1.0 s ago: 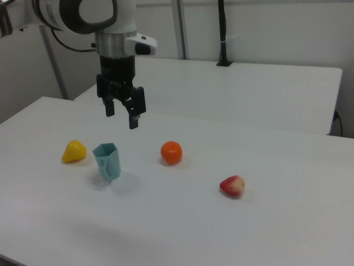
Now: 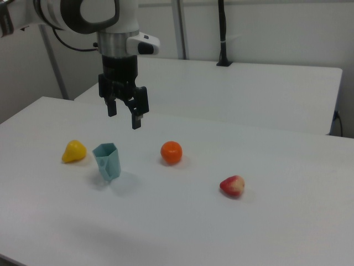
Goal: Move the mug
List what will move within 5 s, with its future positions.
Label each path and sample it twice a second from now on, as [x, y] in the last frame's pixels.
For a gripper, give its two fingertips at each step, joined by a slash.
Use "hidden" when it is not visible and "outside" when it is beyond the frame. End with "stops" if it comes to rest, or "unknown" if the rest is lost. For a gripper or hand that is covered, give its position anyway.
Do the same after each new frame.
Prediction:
teal hexagonal mug: [107, 162] [107, 162] [107, 162] [107, 162] [107, 162] [107, 162] [107, 162] [107, 162] [108, 161] [108, 161] [109, 154]
gripper: [137, 128]/[115, 117] [138, 128]/[113, 118] [133, 127]/[103, 121] [130, 147]/[100, 146] [121, 163]/[92, 163] [116, 170]/[90, 171] [108, 176]/[93, 177] [110, 174]/[96, 175] [110, 175]/[102, 176] [110, 175]/[103, 176] [112, 167]/[104, 168]

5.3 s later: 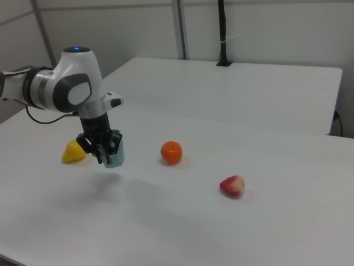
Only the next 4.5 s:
teal hexagonal mug: [111, 149] [125, 147] [133, 156] [140, 165] [141, 170] [143, 175] [144, 180] stops
gripper: [111, 164]/[103, 164] [124, 163]/[116, 162] [138, 174]/[130, 172] [137, 181]/[130, 179] [142, 186]/[135, 184] [139, 194]/[132, 192] [141, 195]/[130, 190] [145, 187]/[126, 180] [144, 144]/[122, 135] [140, 127]/[119, 119]

